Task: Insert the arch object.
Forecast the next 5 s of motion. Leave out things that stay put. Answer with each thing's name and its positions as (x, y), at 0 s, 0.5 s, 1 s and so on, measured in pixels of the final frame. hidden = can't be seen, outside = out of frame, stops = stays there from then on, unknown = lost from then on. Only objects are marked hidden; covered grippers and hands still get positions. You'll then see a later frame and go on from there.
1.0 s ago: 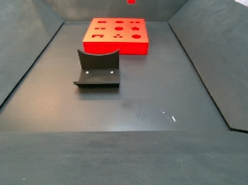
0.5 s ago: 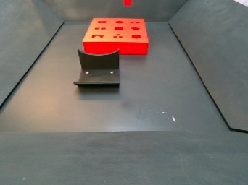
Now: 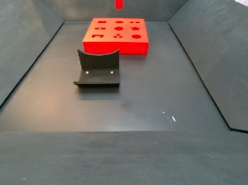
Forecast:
red arch peg: (119, 4) (112, 7) (104, 9) (96, 11) (91, 12) (89, 13) (87, 13) (87, 14) (89, 14) (94, 15) (94, 16)

